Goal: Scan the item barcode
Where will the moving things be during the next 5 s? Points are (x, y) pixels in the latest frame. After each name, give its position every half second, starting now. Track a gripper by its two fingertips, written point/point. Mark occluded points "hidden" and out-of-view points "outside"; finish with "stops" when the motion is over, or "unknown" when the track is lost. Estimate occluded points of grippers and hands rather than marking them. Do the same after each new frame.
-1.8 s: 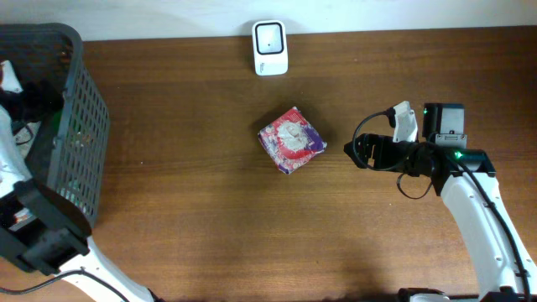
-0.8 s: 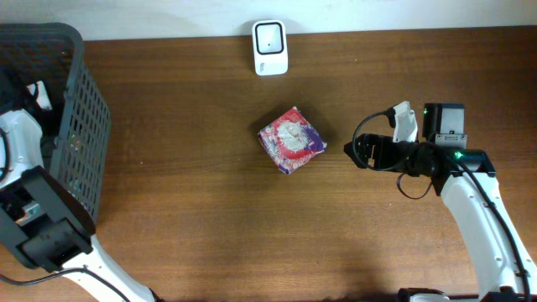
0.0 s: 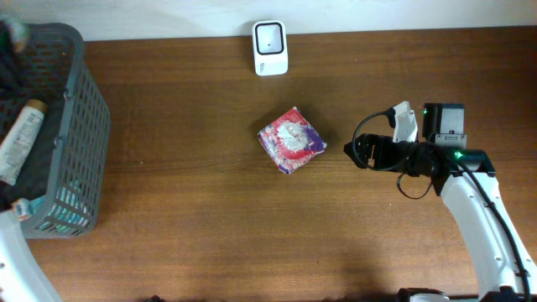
green-lidded jar: (13, 34) (230, 77) (248, 112) stops
teal wipes packet: (67, 196) (67, 196) (67, 196) (67, 196) (67, 196) (67, 196) (130, 158) (194, 120) (231, 135) (237, 141) (237, 141)
robot's left gripper: outside/(3, 35) (212, 64)/(237, 69) (230, 96)/(265, 104) (3, 39)/(64, 22) (15, 168)/(35, 127) (61, 208)/(74, 179) (6, 95)/(6, 94) (203, 80)/(204, 80) (224, 139)/(253, 138) outside/(34, 54) (59, 198)/(66, 163)

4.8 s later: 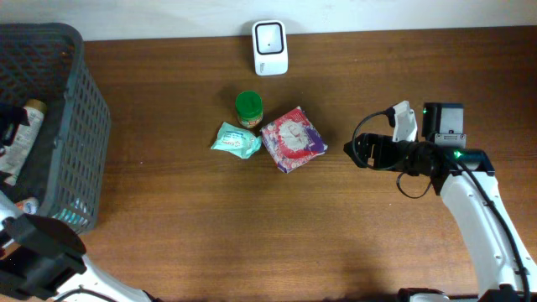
small teal tissue pack: (67, 218) hidden (44, 185) (154, 62) (180, 96) (206, 130) stops
small orange tissue pack: (18, 212) hidden (18, 212) (18, 212) (18, 212) (18, 212) hidden hidden hidden (10, 112) (174, 101)
robot's left gripper: (12, 172)/(29, 127) (78, 222)/(84, 192) (63, 186)/(63, 186) (154, 71)/(154, 71) (207, 126)/(220, 128) outside/(6, 154) (20, 204)/(47, 165) (25, 211)/(44, 178) (32, 213)/(35, 205) (7, 106)/(7, 106) (198, 83)/(198, 83)

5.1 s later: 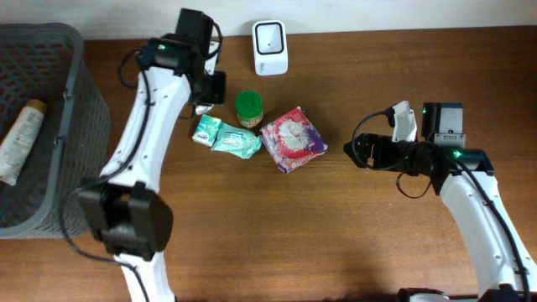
small orange tissue pack: (206, 99) (219, 128) stops
white tube with gold cap: (19, 143) (19, 143) (19, 143) (19, 143) (19, 143) (19, 143) (51, 122) (86, 44) (164, 61) (216, 69) (279, 98)
robot's left gripper: (208, 96)/(208, 96) (204, 111)/(229, 112) outside/(17, 23) (5, 126)/(52, 131) outside/(37, 148) (21, 150)/(43, 154) (53, 138)/(53, 139) (82, 52)/(82, 52) (164, 77)/(164, 77) (215, 80)/(215, 80) (317, 103)/(317, 103)

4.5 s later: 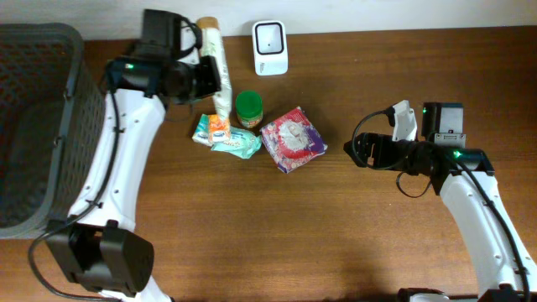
white tube with gold cap: (216, 69) (279, 98) (343, 128) (368, 139) (368, 139) (368, 139) (368, 139) (368, 139) (368, 138) (368, 136) (350, 147)
robot's left gripper: (215, 80)/(215, 80) (317, 103)/(317, 103) (334, 129)/(366, 128) (217, 54)/(264, 57) (78, 62)/(126, 37) (30, 117)/(76, 81) stops
robot's right gripper: (346, 144)/(378, 148) (346, 143)/(376, 147) (388, 128)/(413, 142) (387, 131)/(412, 146) (368, 135)/(396, 146) (364, 117)/(404, 122) (375, 107)/(409, 117) (367, 130)/(390, 139) (370, 130)/(391, 138) (359, 141)/(359, 141) (344, 138)/(357, 137)

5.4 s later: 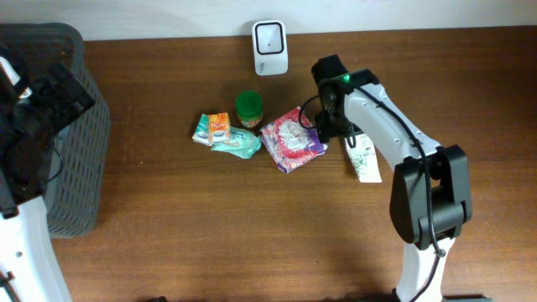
white tube with gold cap: (359, 144) (359, 147) (335, 107) (350, 126) (365, 145) (368, 148) (356, 130) (342, 141) (365, 157) (358, 150) (325, 116)
robot's right gripper: (332, 135)/(361, 129) (352, 146)/(361, 144) (328, 106)/(331, 107) (312, 99)/(313, 100) (355, 145)/(371, 144) (342, 140)/(366, 136) (366, 140)/(367, 140) (344, 149)/(345, 150) (361, 130)/(388, 140) (362, 156)/(365, 157) (330, 116)/(331, 116)

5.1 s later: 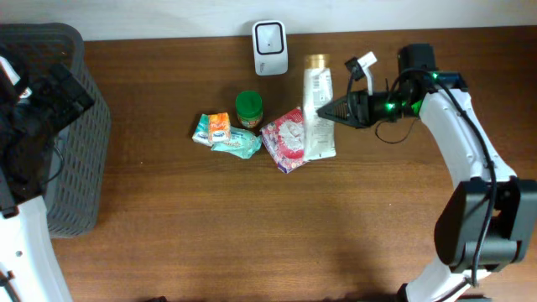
white tube with gold cap: (318, 109) (296, 112) (286, 115) (317, 126) (374, 143) (373, 146) (346, 119) (300, 49) (273, 32) (258, 50) (271, 43)
robot's right gripper: (319, 111)/(320, 111) (298, 111)/(298, 111) (283, 117)/(284, 117) (329, 121)/(329, 121) (382, 144)/(390, 142) (346, 126)/(375, 122) (356, 146)/(362, 146) (318, 26)/(319, 26) (270, 37)/(270, 37) (264, 48)/(264, 49) (306, 30)/(306, 30)

